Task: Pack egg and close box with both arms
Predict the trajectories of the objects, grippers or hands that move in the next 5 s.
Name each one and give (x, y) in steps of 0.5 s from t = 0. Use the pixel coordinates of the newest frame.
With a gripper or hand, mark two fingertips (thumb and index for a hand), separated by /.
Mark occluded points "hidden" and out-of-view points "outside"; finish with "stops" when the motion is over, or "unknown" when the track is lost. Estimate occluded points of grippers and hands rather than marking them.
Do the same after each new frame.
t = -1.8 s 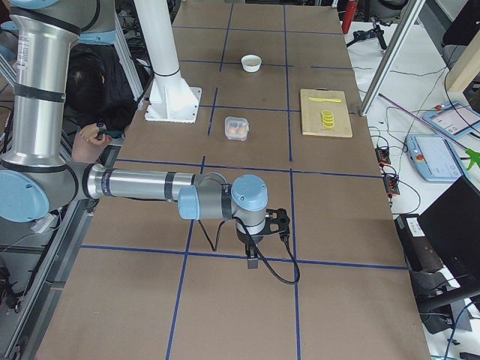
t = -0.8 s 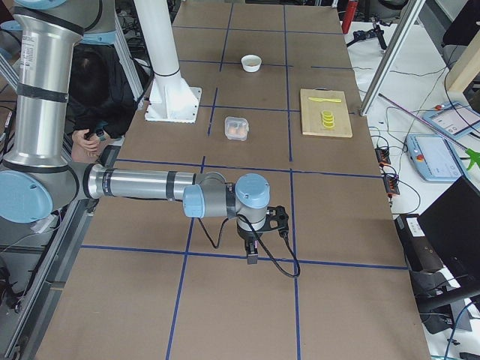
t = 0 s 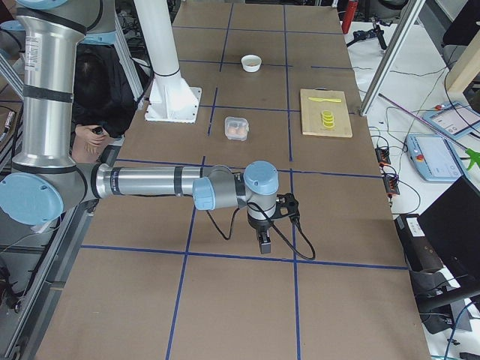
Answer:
hand on the left: (100, 128)/(105, 137) (99, 128)/(104, 137) (97, 128)/(104, 137) (97, 128)/(104, 138) (92, 130)/(98, 140) (87, 132)/(93, 142) (91, 134)/(95, 145) (94, 135)/(96, 146) (93, 135)/(96, 146) (98, 134)/(103, 144) (104, 132)/(113, 140)
robot's left gripper: outside outside (281, 0)/(273, 4) (272, 13)/(267, 16) (261, 32)/(260, 35) (256, 50)/(257, 54) (254, 59)/(255, 63) (250, 62)/(251, 67) stops
robot's right gripper: (258, 225)/(263, 249) (262, 221)/(268, 245) (262, 216)/(268, 240) (261, 216)/(266, 240) stops

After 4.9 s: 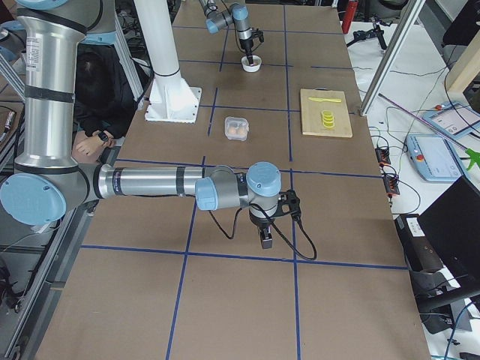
brown egg: hidden hidden (254, 63) (255, 66) (256, 68) (254, 75) (246, 90) (239, 104) (234, 114) stops
hand on the left: (104, 132)/(113, 140) (104, 132)/(113, 140) (104, 132)/(112, 140) (104, 132)/(112, 141) (104, 132)/(112, 141) (104, 132)/(112, 141) (104, 132)/(112, 141) (104, 132)/(112, 140) (101, 128)/(108, 137) (94, 119)/(97, 127) (87, 109)/(87, 118)
robot's left gripper: (249, 65)/(250, 70) (250, 66)/(251, 69) (251, 60)/(251, 64) (258, 53)/(256, 56) (264, 63)/(259, 65) (256, 81)/(248, 83) (246, 103)/(238, 105) (239, 114)/(230, 116) (237, 116)/(228, 118) stops

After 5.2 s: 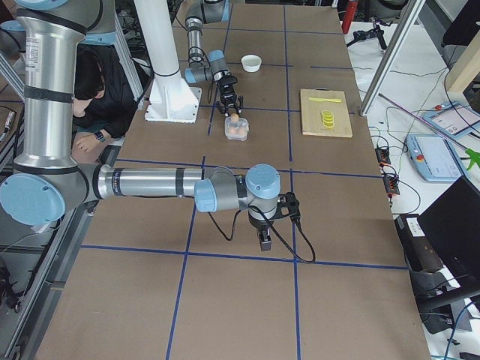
hand on the left: (85, 106)/(83, 115) (88, 107)/(90, 116) (92, 109)/(96, 117) (95, 109)/(101, 116) (97, 108)/(104, 115) (99, 107)/(107, 113) (97, 108)/(105, 112) (95, 110)/(103, 110) (92, 111)/(101, 109) outside outside
robot's left gripper: (238, 120)/(229, 122) (238, 120)/(230, 122) (240, 118)/(226, 122) (244, 116)/(228, 120) (257, 105)/(241, 109) (276, 72)/(262, 77) (294, 31)/(284, 39) (291, 2)/(285, 11) outside outside outside
robot's right gripper: (258, 220)/(264, 245) (258, 220)/(263, 245) (258, 220)/(263, 245) (258, 220)/(263, 245) (258, 220)/(263, 245) (258, 220)/(263, 245) (258, 221)/(264, 246) (260, 220)/(265, 245) (265, 214)/(271, 238) (269, 201)/(274, 223) (267, 185)/(268, 186)

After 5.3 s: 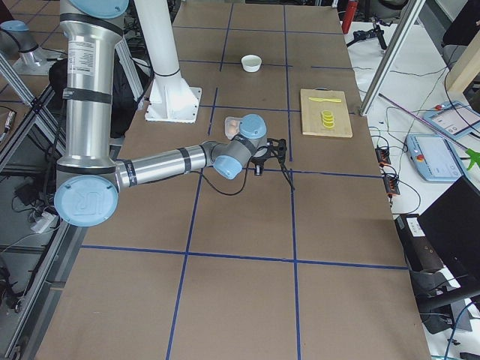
hand on the left: outside (85, 92)/(91, 96) (84, 80)/(92, 84) (83, 61)/(92, 64) (86, 56)/(94, 59) (88, 51)/(95, 54) (90, 46)/(97, 49) (89, 46)/(99, 47) (89, 46)/(98, 48) (89, 47)/(97, 49) (89, 50)/(87, 46)
hand on the right: outside (89, 136)/(84, 143) (90, 106)/(83, 114) (93, 60)/(81, 68) (96, 58)/(86, 66) (99, 56)/(91, 64) (101, 55)/(96, 62) (104, 56)/(100, 63) stops
robot's right gripper: (260, 168)/(260, 168) (248, 139)/(248, 139) (244, 126)/(244, 126) (245, 127)/(245, 127) (254, 144)/(254, 156) (263, 181)/(265, 200) (256, 217)/(259, 239) (230, 239)/(227, 264) (235, 234)/(233, 260) (239, 233)/(238, 258) (239, 233)/(238, 258)

